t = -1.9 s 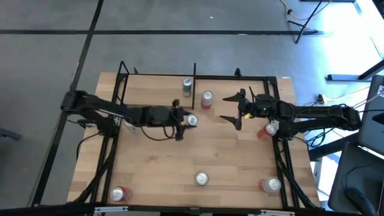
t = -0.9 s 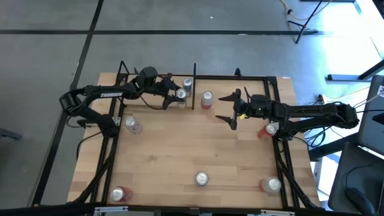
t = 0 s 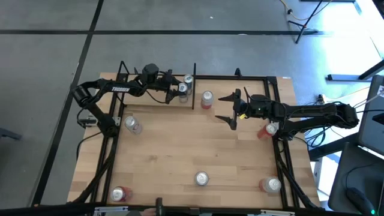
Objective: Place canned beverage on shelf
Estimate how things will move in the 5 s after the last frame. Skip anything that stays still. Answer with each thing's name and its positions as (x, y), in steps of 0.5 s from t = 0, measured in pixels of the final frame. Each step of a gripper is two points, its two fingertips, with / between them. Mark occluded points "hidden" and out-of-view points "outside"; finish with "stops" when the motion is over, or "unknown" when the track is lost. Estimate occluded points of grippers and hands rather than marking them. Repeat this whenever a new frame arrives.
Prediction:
robot's left gripper: (186, 85)/(186, 92) (186, 83)/(186, 91) (187, 84)/(187, 93) (184, 78)/(184, 88) (187, 106)/(185, 116) (157, 112)/(161, 121) (128, 112)/(137, 117) (124, 118)/(134, 123) (125, 118)/(134, 123) (128, 121)/(136, 126) (132, 119)/(140, 126)

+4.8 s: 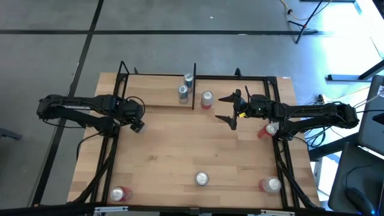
silver soda can: (139, 125) (142, 125) (145, 125) (148, 124) (158, 129) (162, 129) (164, 128) (163, 128) (164, 129) (164, 126) (167, 101)
robot's left gripper: (130, 119)/(138, 125) (132, 118)/(140, 125) (135, 118)/(145, 126) (148, 121)/(151, 130) (162, 127)/(162, 137) (163, 126)/(162, 139) (162, 123)/(167, 135) (159, 122)/(165, 133) (160, 126)/(166, 137) (160, 123)/(163, 132) (164, 94)/(167, 103)

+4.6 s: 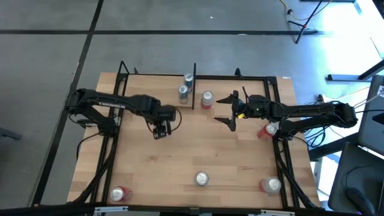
silver soda can: (164, 124) (167, 95) (173, 85) stops
robot's left gripper: (160, 117)/(162, 127) (165, 89)/(167, 98) (172, 78)/(173, 87) (173, 80)/(174, 88) (172, 79)/(174, 87) (171, 77)/(173, 88) (174, 80)/(174, 90) (185, 117)/(182, 132) (198, 150)/(191, 164) (205, 164)/(194, 177) (205, 170)/(194, 182)
robot's right gripper: (214, 117)/(216, 102) (214, 117)/(216, 102) (213, 114)/(216, 99) (213, 114)/(216, 98) (213, 114)/(215, 99) (212, 114)/(215, 99) (212, 114)/(215, 99) (212, 113)/(215, 98) (213, 125)/(212, 108) (213, 128)/(213, 111) (213, 129)/(212, 113)

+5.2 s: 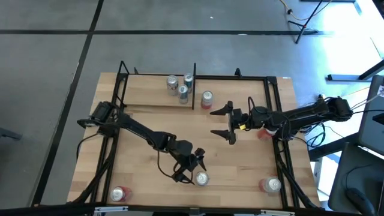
silver soda can: (202, 179) (201, 181) (190, 165) (180, 150) (176, 146) (177, 143) stops
robot's left gripper: (206, 172)/(195, 184) (206, 176)/(197, 186) (201, 173)/(194, 180) (183, 145)/(177, 153) (178, 142)/(172, 151) (178, 135)/(173, 147) (174, 112)/(175, 125) (171, 94)/(177, 106) (176, 98)/(182, 109) (179, 102)/(184, 113) (184, 120)/(188, 134)
robot's right gripper: (210, 130)/(210, 114) (208, 129)/(209, 113) (208, 129)/(209, 113) (208, 128)/(209, 112) (208, 128)/(209, 112) (208, 128)/(209, 112) (208, 127)/(209, 110) (207, 114)/(213, 98) (207, 106)/(214, 90) (206, 108)/(211, 92) (206, 130)/(208, 112)

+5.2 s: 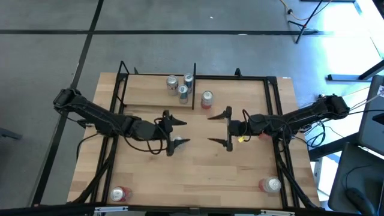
silver soda can: (178, 143) (178, 143) (178, 143) (177, 143) (177, 143) (174, 137) (171, 121) (169, 104) (171, 97) (172, 94) (172, 94)
robot's left gripper: (187, 125)/(190, 139) (185, 127)/(186, 145) (176, 130)/(182, 145) (177, 133)/(183, 147) (175, 134)/(181, 146) (175, 131)/(176, 141) (171, 114)/(172, 123) (169, 95)/(170, 104) (171, 90)/(172, 98) (172, 88)/(173, 96) (172, 86)/(172, 97)
robot's right gripper: (208, 138)/(208, 120) (212, 152)/(211, 133) (212, 151)/(212, 133) (212, 151)/(212, 133) (212, 151)/(212, 133) (212, 151)/(212, 133) (212, 150)/(212, 132) (207, 133)/(209, 115) (207, 121)/(208, 104) (208, 116)/(208, 99) (208, 116)/(208, 100)

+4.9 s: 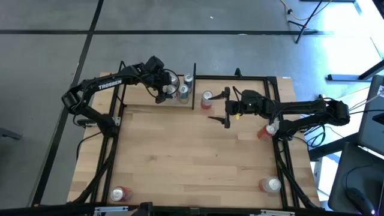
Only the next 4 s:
pink and silver can: (207, 100) (207, 100) (207, 100) (207, 100) (207, 100) (205, 103) (203, 106) stops
robot's left gripper: (172, 86)/(172, 97) (173, 80)/(174, 92) (174, 92)/(175, 104) (178, 111)/(177, 124) (180, 114)/(179, 128) (180, 116)/(179, 129) (182, 117)/(180, 130) (184, 122)/(183, 135) (185, 131)/(184, 144)
robot's right gripper: (208, 116)/(208, 100) (208, 116)/(209, 100) (210, 105)/(215, 90) (211, 103)/(214, 90) (207, 104)/(210, 90) (204, 101)/(208, 88) (204, 104)/(207, 91) (204, 107)/(206, 94) (201, 110)/(202, 97)

